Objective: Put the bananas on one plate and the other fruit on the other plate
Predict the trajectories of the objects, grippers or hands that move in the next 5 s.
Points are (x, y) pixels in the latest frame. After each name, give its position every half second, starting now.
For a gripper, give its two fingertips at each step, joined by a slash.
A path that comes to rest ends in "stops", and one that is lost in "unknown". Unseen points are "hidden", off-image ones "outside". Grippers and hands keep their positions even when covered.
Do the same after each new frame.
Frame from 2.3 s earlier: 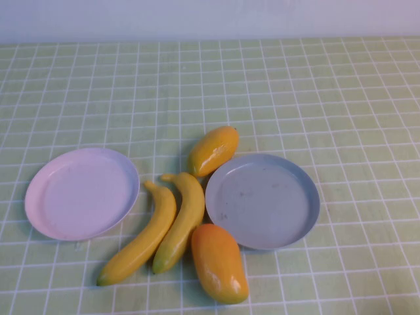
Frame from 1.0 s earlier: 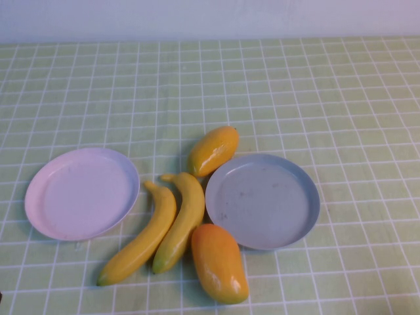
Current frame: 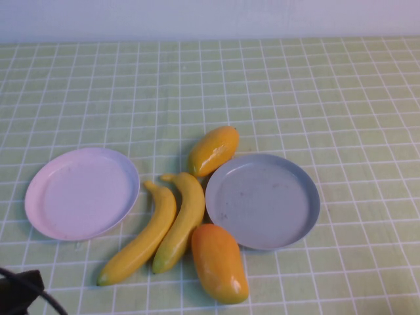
large orange mango: (219, 263) (219, 263) (219, 263) (219, 263) (219, 263) (217, 266) (213, 269) (193, 245) (108, 206) (58, 195) (60, 196)
robot's left gripper: (31, 283)/(31, 283) (68, 225)/(68, 225) (193, 236)/(193, 236) (225, 237)/(239, 245) (210, 239)/(258, 247) (193, 246)/(241, 253) (194, 256)/(239, 265) (195, 249)/(232, 263) (63, 181)/(102, 187) (45, 182)/(85, 190) (83, 126)/(125, 139)

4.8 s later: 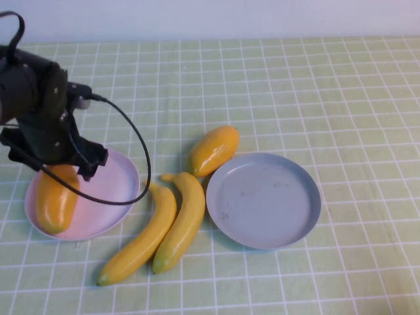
yellow mango: (213, 151) (213, 151) (212, 151) (210, 150) (186, 139) (132, 154) (107, 192) (106, 200) stops
robot's left gripper: (44, 167)/(87, 176) (173, 114)/(204, 134) (201, 124)/(224, 149) (204, 132)/(226, 157) (196, 123)/(217, 142) (109, 154)/(143, 161) (91, 181)/(132, 187) (70, 136)/(89, 139) (24, 184)/(25, 184) (16, 220)/(16, 220) outside

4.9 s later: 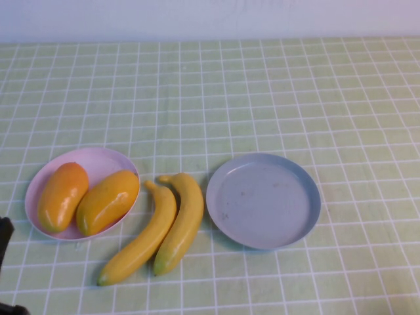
yellow banana: (183, 222) (183, 222) (183, 222) (183, 222) (183, 222) (183, 222) (183, 222) (183, 222) (183, 222) (183, 222) (197, 207)
robot's left gripper: (7, 226)/(7, 226) outside outside stops
robot's right gripper: outside outside outside outside outside outside outside (286, 223)/(286, 223) (183, 197)/(206, 191) (182, 189)/(203, 178) (184, 200)/(200, 189)

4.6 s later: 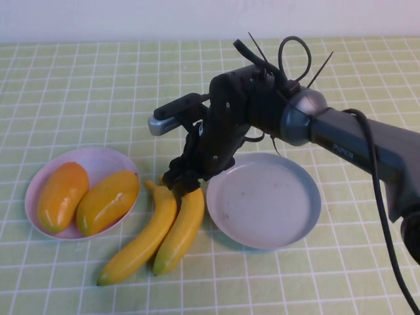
yellow banana: (183, 222) (201, 203) (239, 189) (294, 192) (294, 197) stops
yellow banana: (145, 238) (145, 239) (145, 241) (145, 241) (145, 241) (145, 241) (146, 241) (171, 225) (223, 189) (265, 182) (268, 197)
grey plate: (264, 201) (269, 200) (272, 200) stops
robot's right gripper: (181, 190)/(201, 178) (185, 199)/(200, 189) (233, 143)/(250, 133) (284, 177)/(301, 169) (282, 172)/(305, 162) (187, 181)/(215, 172) (146, 207)/(174, 199) (159, 213)/(177, 207) (240, 137)/(258, 131) (266, 157)/(284, 150) (261, 169)/(283, 160)

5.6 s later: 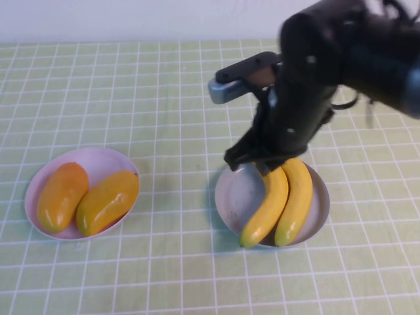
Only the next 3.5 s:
robot's right gripper: (264, 167)/(268, 165) (377, 211)/(377, 210) outside outside outside outside stops

